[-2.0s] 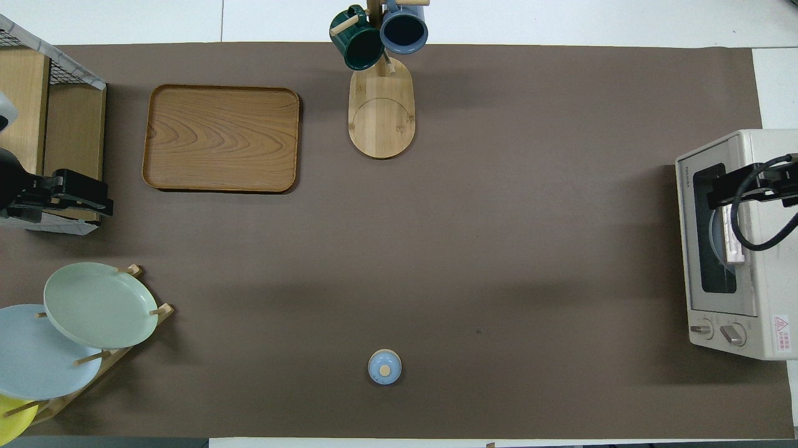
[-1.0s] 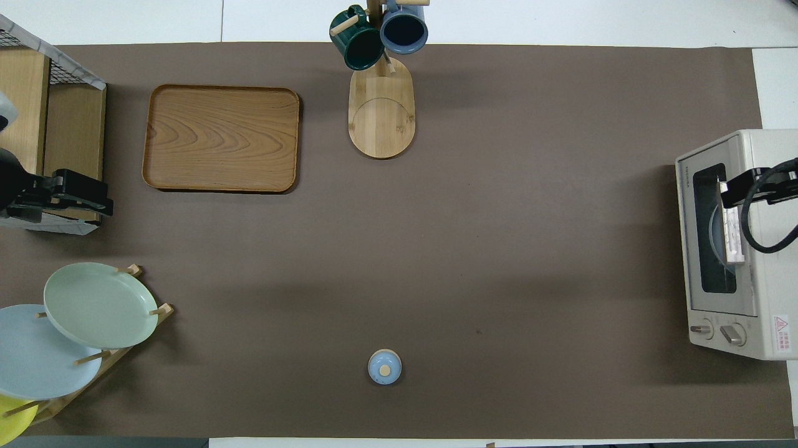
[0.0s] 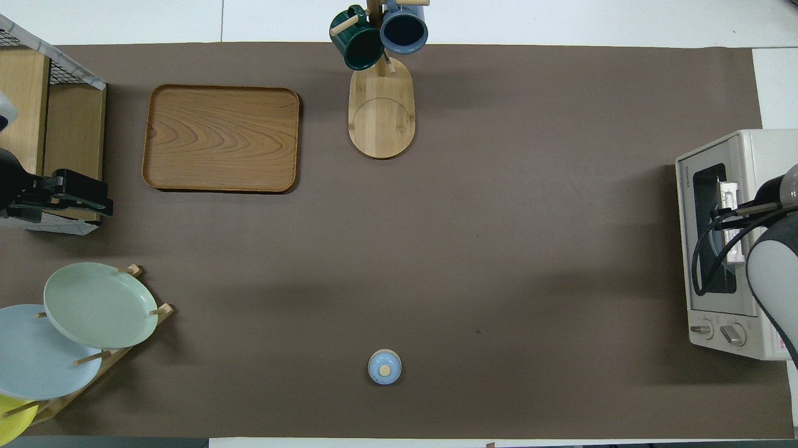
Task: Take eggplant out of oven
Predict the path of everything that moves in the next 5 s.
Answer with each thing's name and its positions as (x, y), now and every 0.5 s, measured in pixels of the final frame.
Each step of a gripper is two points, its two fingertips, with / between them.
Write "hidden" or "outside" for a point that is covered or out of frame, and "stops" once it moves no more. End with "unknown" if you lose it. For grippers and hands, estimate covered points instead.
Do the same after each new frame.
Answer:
toaster oven door: (716, 228) (716, 228) (716, 228) (716, 228) (704, 228) (673, 230) (648, 233) stops
light blue plate: (751, 235) (751, 235) (751, 235) (751, 235) (751, 235) hidden (751, 235) (751, 235) hidden hidden (707, 228)
robot's right gripper: (726, 222)/(725, 222) (717, 226)/(716, 226) (727, 229)/(726, 229) (730, 230)/(730, 231) (693, 231)/(693, 231) (621, 231)/(621, 231) (595, 233)/(595, 233) (587, 232)/(586, 232) (630, 223)/(611, 223) (672, 232)/(654, 233) (660, 236)/(650, 237)

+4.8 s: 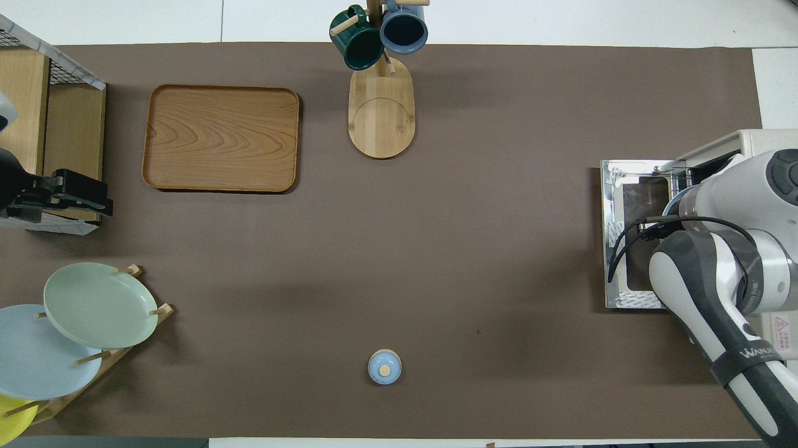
light blue plate: (708, 229) (705, 224) hidden hidden (492, 248) (404, 265) (387, 275) stops
dark purple eggplant: hidden hidden hidden hidden (488, 248) (400, 265) (380, 276) stops
robot's left gripper: (105, 207)/(37, 213) (105, 207)/(37, 213) (105, 207)/(37, 213) (105, 207)/(37, 213) (105, 207)/(37, 213) (105, 207)/(38, 213) (105, 207)/(38, 213) (105, 205)/(37, 212) (136, 194)/(70, 200) (281, 183)/(226, 194) (373, 207)/(329, 221)
robot's right gripper: (664, 235)/(647, 236) (660, 238)/(659, 239) (626, 227)/(625, 227) (581, 228)/(580, 229) (427, 263)/(426, 263) (345, 290)/(345, 290) (348, 282)/(334, 286) (365, 250)/(364, 250) (452, 221)/(451, 221) (560, 231)/(560, 231) (582, 241)/(582, 241)

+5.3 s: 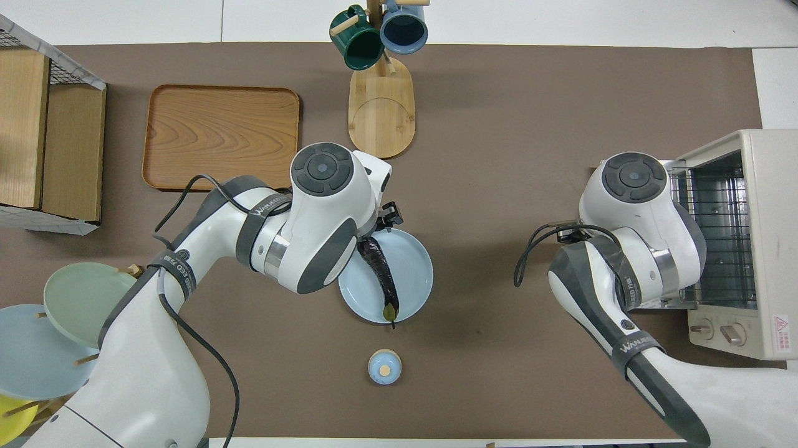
toaster oven door: (646, 234) (648, 234) (678, 229) (716, 228) stops
dark purple eggplant: (380, 276) (381, 276) (382, 276) (368, 266) (256, 204) (230, 179) (221, 158) (224, 148) stops
robot's left gripper: (385, 231)/(343, 247) (390, 237)/(352, 256) (382, 245)/(364, 254) (365, 228)/(344, 236) (256, 165)/(234, 171) (225, 136)/(205, 140) (225, 126)/(206, 129) (235, 119)/(216, 122) (208, 98)/(162, 105) (120, 127)/(57, 138) (105, 204)/(36, 216)
robot's right gripper: (592, 243)/(591, 243) (597, 242)/(597, 243) (660, 224)/(660, 225) (735, 222)/(734, 222) (772, 212)/(771, 212) (771, 213)/(731, 222) (793, 210)/(724, 226) (795, 212)/(726, 227) (796, 212)/(726, 227) outside/(731, 227) outside/(735, 227)

